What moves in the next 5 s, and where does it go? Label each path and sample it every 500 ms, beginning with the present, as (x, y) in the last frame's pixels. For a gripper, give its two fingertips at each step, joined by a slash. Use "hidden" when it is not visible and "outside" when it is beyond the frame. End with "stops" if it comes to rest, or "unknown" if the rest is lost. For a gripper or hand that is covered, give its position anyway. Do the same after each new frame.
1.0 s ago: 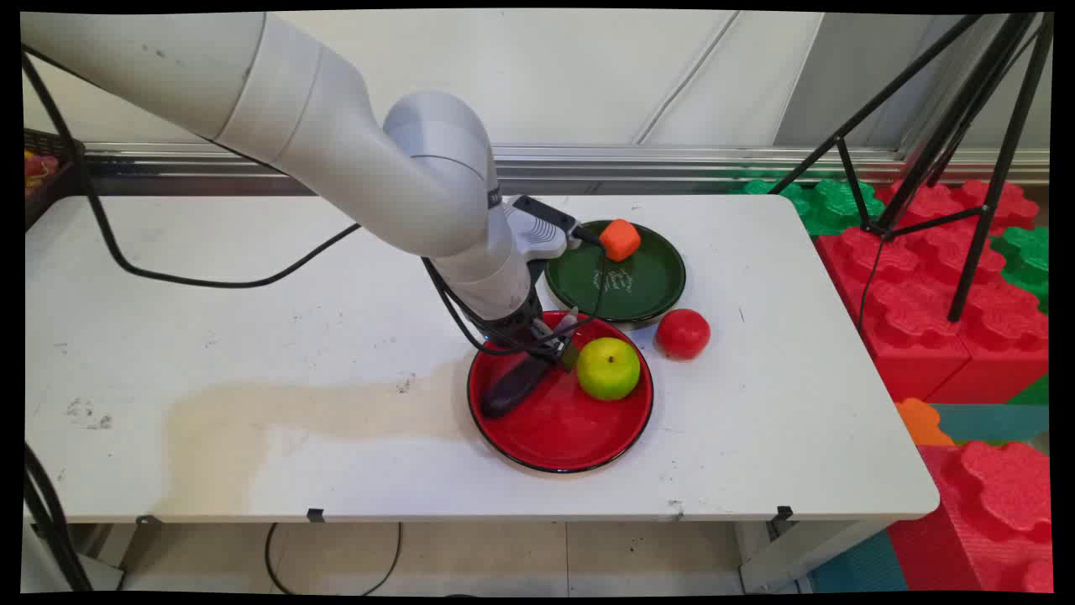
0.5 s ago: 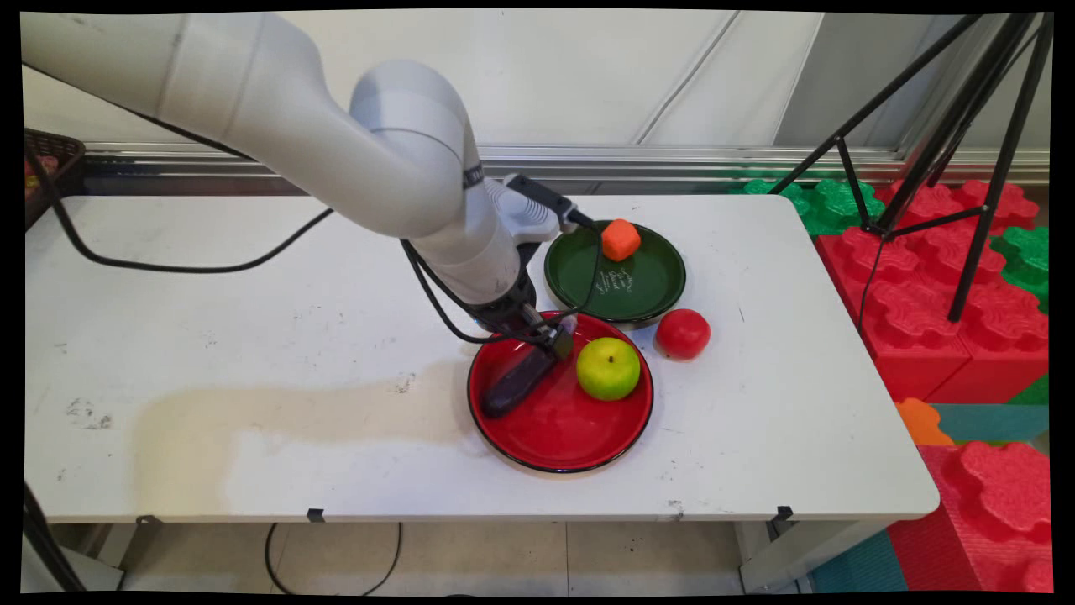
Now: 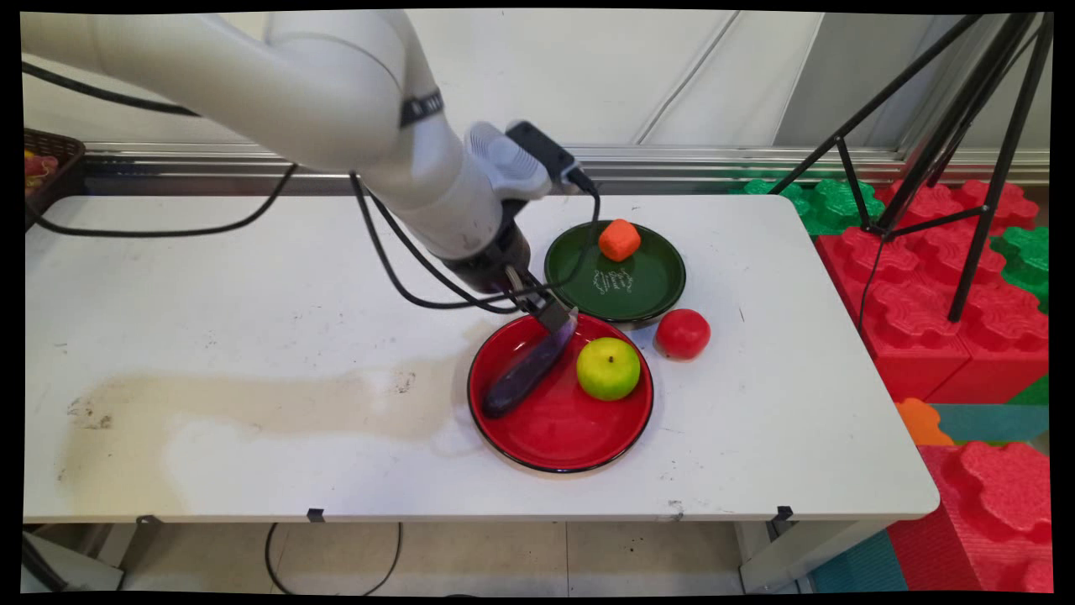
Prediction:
black two-finger gripper: (559, 324)/(546, 302) (531, 296)/(522, 276) (487, 266)/(502, 257) (468, 233)/(486, 225) (492, 200)/(505, 191) (535, 186)/(528, 171) (572, 198)/(563, 183) (605, 218)/(594, 203) (628, 243)/(611, 223) (637, 252)/(617, 231) (634, 250)/(616, 232)

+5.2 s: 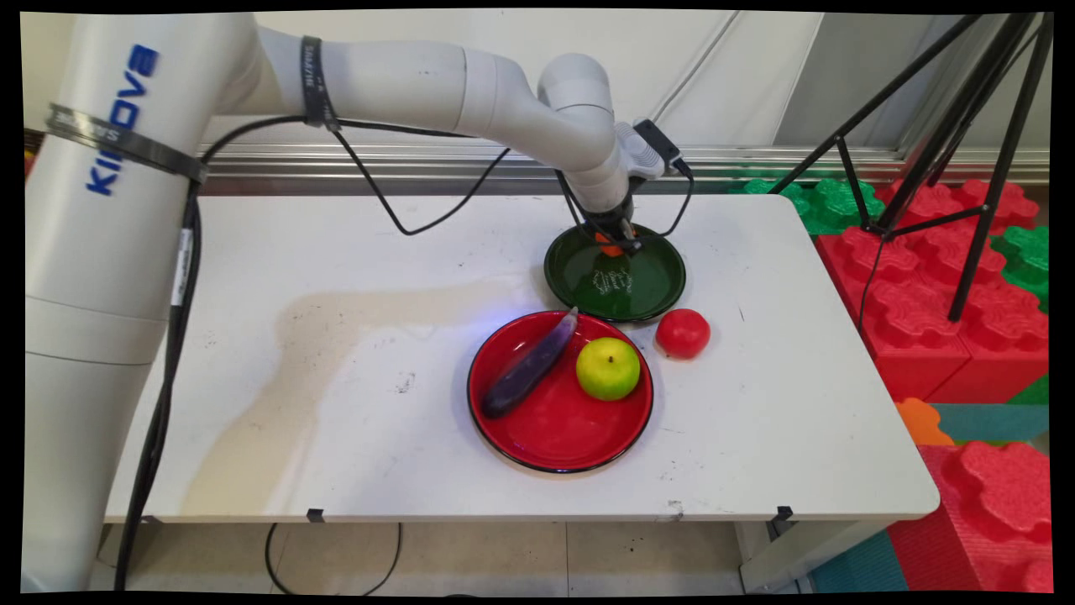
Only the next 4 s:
orange cube: (616, 237) (604, 218) (588, 196) (558, 184) (508, 205) (462, 227) (461, 248) (459, 269) (459, 282)
black two-finger gripper: (633, 249)/(615, 232) (618, 231)/(603, 213) (601, 213)/(588, 194) (565, 206)/(558, 184) (511, 228)/(509, 204) (460, 250)/(464, 225) (459, 271)/(462, 246) (458, 292)/(460, 266) (457, 304)/(459, 279)

